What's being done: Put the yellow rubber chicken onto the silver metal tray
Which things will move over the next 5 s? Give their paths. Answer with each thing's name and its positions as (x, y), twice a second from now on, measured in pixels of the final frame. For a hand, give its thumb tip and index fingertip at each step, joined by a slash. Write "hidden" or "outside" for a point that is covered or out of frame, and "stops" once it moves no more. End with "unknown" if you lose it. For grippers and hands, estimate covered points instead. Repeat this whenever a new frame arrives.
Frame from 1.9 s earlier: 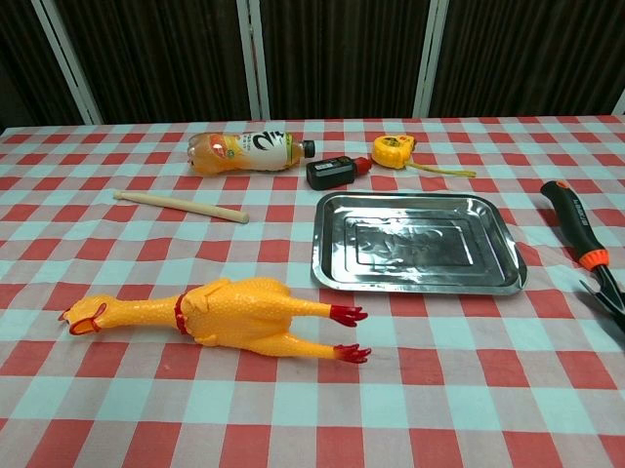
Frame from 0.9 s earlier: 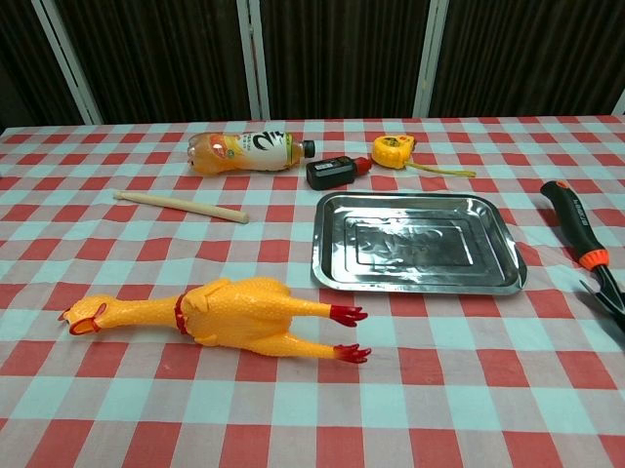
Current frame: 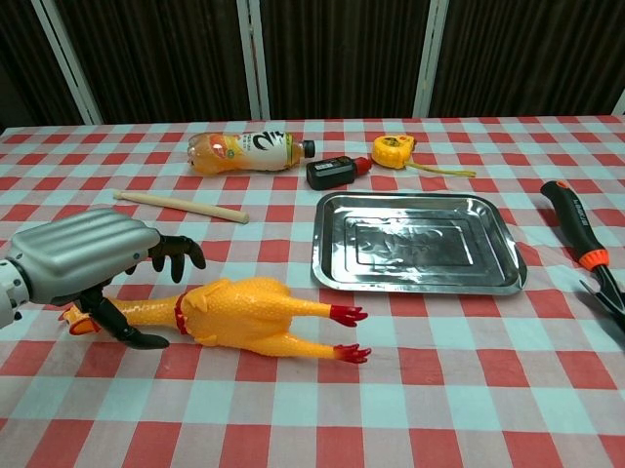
yellow rubber chicken: (221, 316) (221, 316) (221, 309) (241, 270) (293, 182) (389, 135) (463, 119) (488, 137) (486, 138) stops
left robot hand: (167, 343)/(202, 266) (185, 344)/(206, 284) (189, 330)/(203, 282) (209, 287)/(219, 242) (253, 195)/(269, 147) (343, 141)/(366, 90) (416, 121)/(437, 66) (443, 144)/(467, 90) (440, 145)/(463, 91) (436, 144)/(460, 90) (435, 146)/(458, 93)
right robot hand: outside outside outside outside outside (623, 132)/(578, 47) (581, 167)/(491, 52) (544, 182)/(474, 85) (533, 188)/(486, 93) (531, 186)/(507, 103) (529, 184)/(512, 106)

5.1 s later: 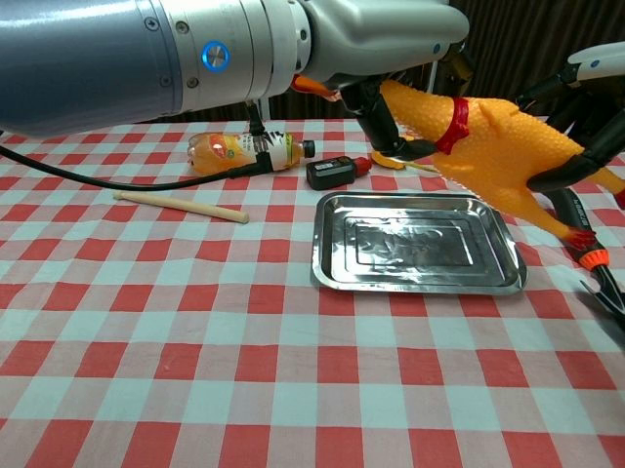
yellow rubber chicken: (482, 141) (478, 136) (481, 137) (490, 146) (491, 149) (494, 146) (491, 146) (473, 147) (430, 160) (399, 180) (423, 208)
left robot hand: (436, 147)/(458, 94) (431, 141)/(451, 90) (433, 143)/(454, 93) (446, 153)/(466, 100) (446, 152)/(467, 100) (447, 146)/(468, 96) (443, 149)/(461, 99) (426, 151)/(443, 101) (388, 167)/(402, 118) (365, 191)/(368, 149) (397, 225)/(396, 177)
right robot hand: (528, 184)/(512, 106) (549, 181)/(510, 101) (568, 203)/(511, 104) (551, 190)/(517, 104) (544, 182)/(519, 111) (544, 176)/(521, 108) (549, 177)/(522, 109) (583, 206)/(508, 110) (623, 171)/(570, 73) outside outside

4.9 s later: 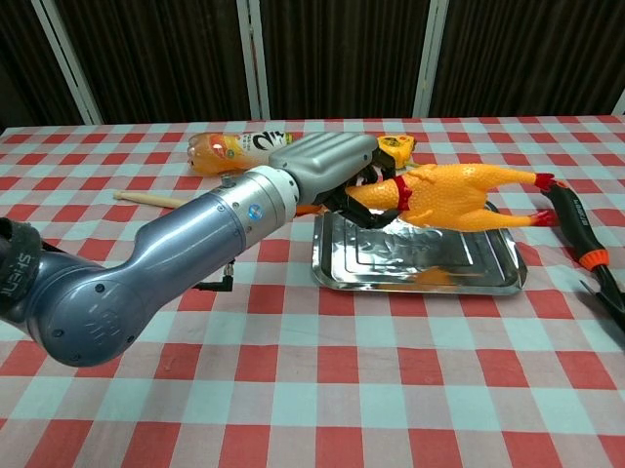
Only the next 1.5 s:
yellow rubber chicken: (426, 196) (414, 244) stops
left robot hand: (398, 212)/(392, 176) (377, 252)/(388, 165) (246, 195)/(250, 108) (14, 162)/(0, 97)

